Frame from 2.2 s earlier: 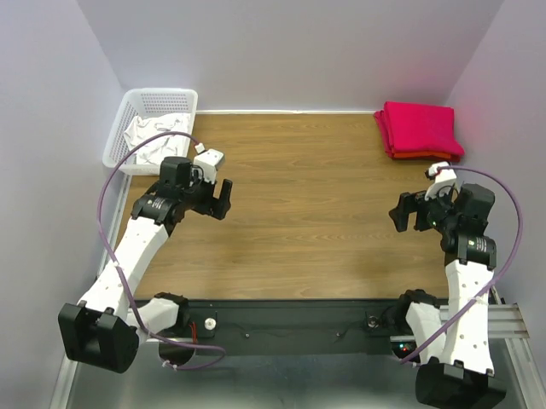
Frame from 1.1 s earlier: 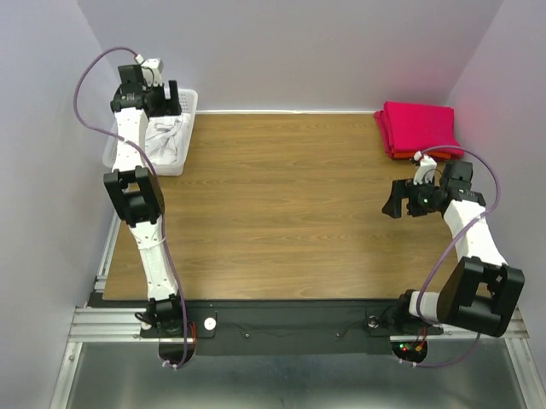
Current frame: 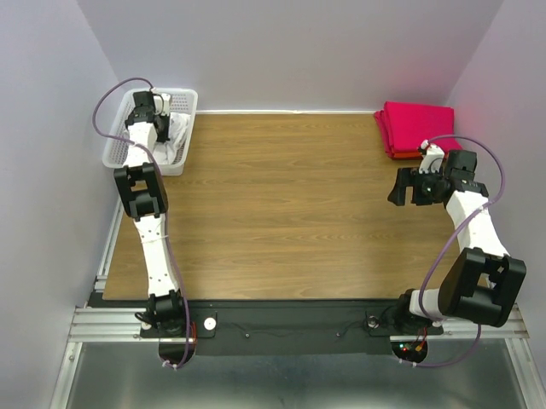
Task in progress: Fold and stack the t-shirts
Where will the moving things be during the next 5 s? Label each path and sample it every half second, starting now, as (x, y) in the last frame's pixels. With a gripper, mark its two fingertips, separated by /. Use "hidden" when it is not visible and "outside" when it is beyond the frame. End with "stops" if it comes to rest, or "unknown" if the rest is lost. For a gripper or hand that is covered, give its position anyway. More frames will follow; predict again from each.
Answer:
white t-shirt: (159, 138) (230, 105) (300, 123) (325, 214) (325, 218) (325, 218) (326, 217) (330, 215) (330, 191) (327, 166) (329, 156)
robot's left gripper: (163, 140)/(163, 140) (193, 46)/(193, 46) (242, 63)/(263, 83) (216, 171)/(232, 183) (247, 178)/(260, 192) (236, 165)/(249, 177) (229, 168)/(243, 178) (241, 177)/(241, 177) (225, 145)/(225, 145) (224, 124)/(224, 124) (210, 100)/(210, 100)
robot's right gripper: (389, 197)/(414, 196) (389, 191)/(413, 190) (396, 185)/(422, 184) (394, 213)/(418, 208) (384, 217)/(402, 217) (374, 198)/(387, 199) (377, 194)/(377, 194) (386, 165)/(386, 165) (396, 135)/(396, 135) (404, 108)/(404, 108) (430, 91)/(430, 91)

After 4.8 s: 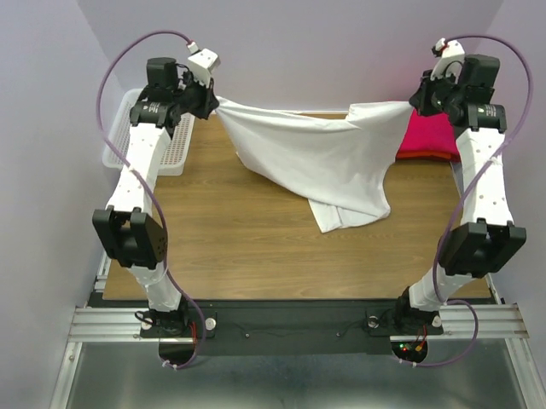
white t-shirt: (324, 156) (337, 155) (324, 181) (331, 169) (341, 156) (343, 177) (319, 229) (307, 249) (308, 240) (308, 234) (309, 231)
robot's left gripper: (218, 103)/(218, 103) (196, 121)/(196, 121) (179, 123)/(179, 123) (198, 101)/(198, 101) (187, 109)/(187, 109) (160, 130)/(160, 130) (195, 151)/(195, 151) (218, 182)/(218, 182) (220, 161)/(220, 161) (210, 166)/(220, 171) (217, 137)/(228, 143)
robot's right gripper: (412, 98)/(412, 98) (467, 102)/(467, 102) (480, 56)/(480, 56) (443, 41)/(443, 41) (474, 51)/(474, 51) outside (418, 105)/(418, 105) (383, 154)/(383, 154) (383, 132)/(383, 132) (382, 140)/(382, 140) (377, 149)/(377, 149)

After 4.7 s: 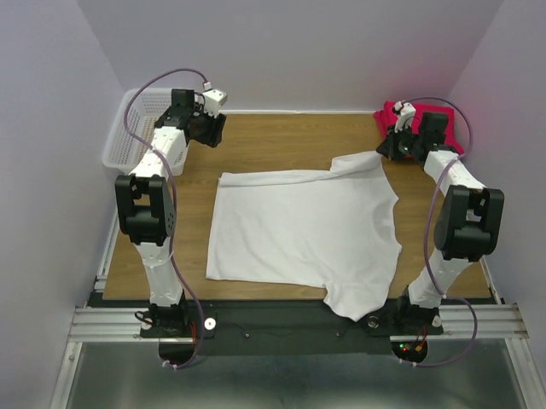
white t-shirt: (309, 231) (309, 231) (309, 231) (308, 229) (304, 218) (300, 216) (299, 224) (299, 231) stops
robot's left gripper: (209, 134)/(222, 141) (222, 159)/(231, 164) (224, 171)/(230, 174) (229, 169)/(229, 169) (220, 144)/(220, 144) (216, 143)/(216, 143) (210, 158)/(210, 158) (209, 182)/(209, 182) (200, 188)/(202, 193) (204, 178)/(208, 182) (203, 195)/(204, 198)
robot's right gripper: (378, 148)/(378, 148) (378, 146)/(378, 146) (378, 146)/(378, 146) (378, 144)/(378, 144) (379, 130)/(379, 130) (377, 136)/(377, 136) (373, 169)/(373, 169) (364, 203)/(364, 203) (365, 199)/(373, 191) (352, 203)/(358, 198) (361, 212)/(367, 207)

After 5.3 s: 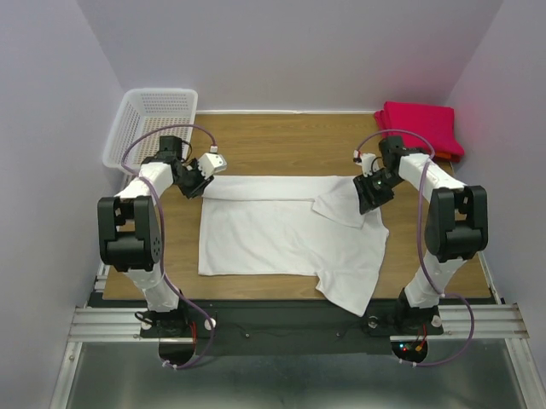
white t-shirt: (299, 233) (299, 233) (299, 234) (299, 234) (299, 234) (298, 234) (298, 236) (298, 236) (299, 236) (302, 209) (302, 208)
robot's left gripper: (200, 189)/(203, 194) (202, 189)/(205, 194) (201, 195)/(204, 200) (200, 195)/(202, 201) (201, 196)/(203, 202) (201, 195)/(203, 200) (192, 200)/(195, 208) (199, 181)/(203, 189) (221, 183)/(226, 188) (220, 167)/(224, 170) (214, 170)/(219, 177)
robot's right gripper: (361, 213)/(371, 209) (357, 226)/(367, 226) (362, 226)/(362, 226) (363, 227)/(367, 226) (361, 228)/(365, 228) (361, 229)/(362, 229) (367, 230)/(367, 230) (362, 218)/(374, 217) (356, 195)/(364, 194) (353, 171)/(364, 169) (371, 186)/(379, 177)

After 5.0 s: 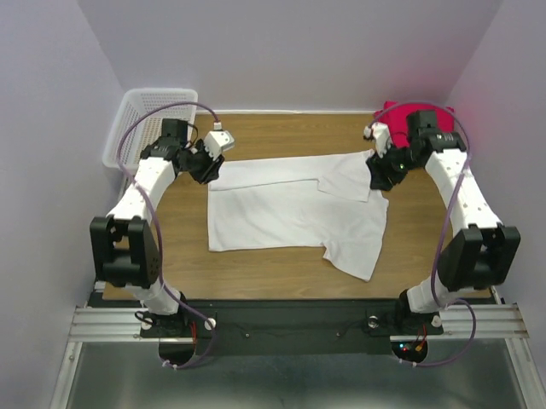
white t-shirt: (302, 208) (302, 208) (302, 208) (302, 207) (301, 206) (300, 208) (299, 211) (299, 210) (297, 200) (296, 194) (294, 191)
robot's left gripper: (214, 171)/(219, 177) (218, 229)/(221, 237) (216, 228)/(219, 236) (216, 229)/(219, 237) (212, 233)/(214, 242) (212, 246)/(213, 254) (210, 251)/(210, 251) (205, 246)/(205, 246) (208, 216)/(208, 216) (210, 200)/(210, 200) (209, 189)/(209, 189)
robot's right gripper: (371, 187)/(379, 177) (380, 242)/(383, 234) (375, 259)/(378, 245) (373, 257)/(375, 249) (373, 251)/(373, 251) (372, 252)/(372, 252) (375, 252)/(375, 252) (376, 245)/(376, 245) (370, 214)/(370, 214) (365, 193)/(365, 193) (364, 185)/(364, 185)

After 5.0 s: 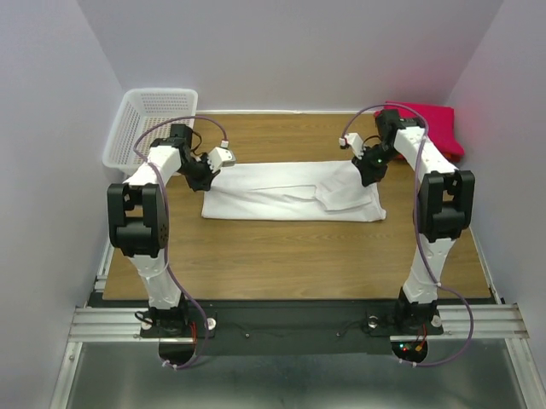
robot's left gripper: (209, 189)/(209, 189) (208, 188)/(210, 191) (202, 185)/(208, 193) (202, 203)/(209, 211) (206, 199)/(213, 205) (206, 207)/(207, 208) (205, 207)/(207, 208) (205, 209)/(205, 209) (201, 209)/(204, 212) (239, 176)/(243, 184) (313, 204)/(317, 212)
robot's right gripper: (364, 185)/(364, 185) (362, 192)/(365, 186) (377, 204)/(385, 201) (373, 211)/(382, 211) (377, 208)/(378, 208) (382, 212)/(382, 212) (373, 210)/(380, 210) (380, 222)/(380, 222) (380, 226)/(384, 225) (376, 195)/(382, 195) (365, 206)/(373, 208)

